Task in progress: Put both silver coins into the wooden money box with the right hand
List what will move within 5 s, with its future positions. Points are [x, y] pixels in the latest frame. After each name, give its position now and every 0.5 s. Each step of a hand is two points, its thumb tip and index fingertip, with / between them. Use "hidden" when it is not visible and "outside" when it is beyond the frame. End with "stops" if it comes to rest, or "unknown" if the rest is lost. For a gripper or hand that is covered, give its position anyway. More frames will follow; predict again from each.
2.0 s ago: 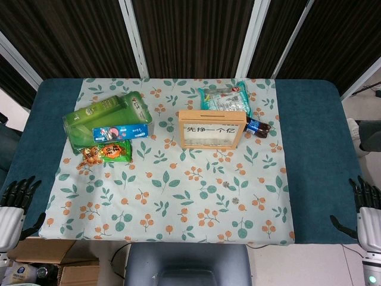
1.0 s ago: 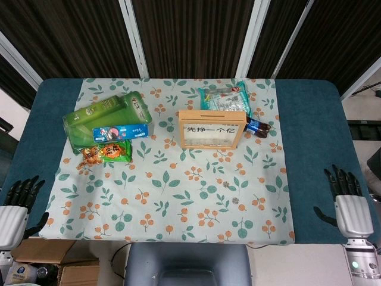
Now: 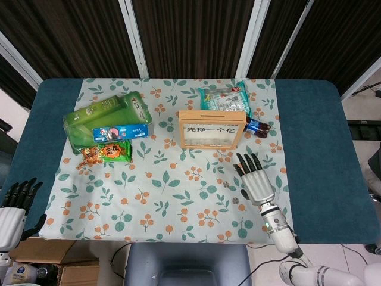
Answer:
silver coin: [226, 185] [226, 185] [226, 185] [226, 185] [226, 185] [226, 185] [227, 186] [227, 187] [227, 187] [227, 184] [229, 177]
right robot hand: [242, 191]/[235, 165] [234, 192]/[230, 175] [230, 191]/[227, 177] [229, 190]/[226, 180] [228, 189]/[225, 181] [227, 189]/[225, 182] [228, 189]/[227, 184] [228, 190]/[226, 183] [227, 188]/[226, 184] [227, 186]/[226, 182] [228, 178]/[228, 175]

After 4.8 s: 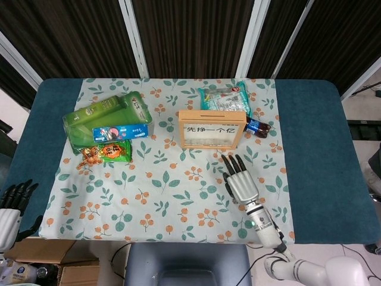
silver coin: [227, 183] [232, 168] hidden hidden hidden hidden [202, 142] stops
right robot hand: [227, 184]/[226, 181] [230, 169]/[230, 166] [224, 136]/[224, 133] [218, 111]/[219, 107] [217, 114]/[218, 109] [214, 116]/[215, 110] [213, 118]/[211, 96] [222, 135]/[215, 100] [257, 198]/[248, 169] [250, 212]/[239, 186] [245, 211]/[234, 188]

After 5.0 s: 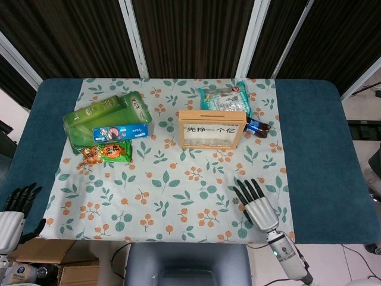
silver coin: [235, 201] [235, 201] [235, 201] [235, 201] [235, 201] [236, 203] [237, 204] [237, 203] [236, 202] [236, 199] [243, 175]
right robot hand: [245, 211]/[234, 188] [243, 210]/[236, 195] [241, 208]/[236, 199] [240, 208]/[235, 199] [239, 207]/[235, 199] [239, 206]/[236, 200] [239, 207]/[236, 199] [238, 206]/[236, 199] [237, 204]/[235, 199] [236, 201]/[235, 197] [243, 177]/[243, 173]

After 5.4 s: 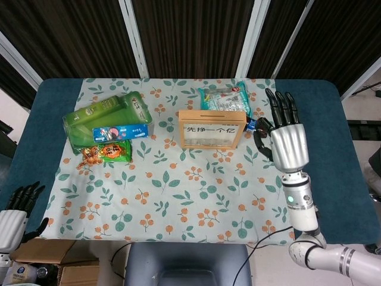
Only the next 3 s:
silver coin: [258, 132] [237, 103] hidden hidden hidden [213, 141] [213, 142]
right robot hand: [256, 133]/[258, 129] [236, 105]/[238, 101] [220, 112]/[221, 108] [216, 115]/[217, 111] [216, 115]/[215, 100] [243, 130]/[241, 96] [282, 151]/[286, 114]

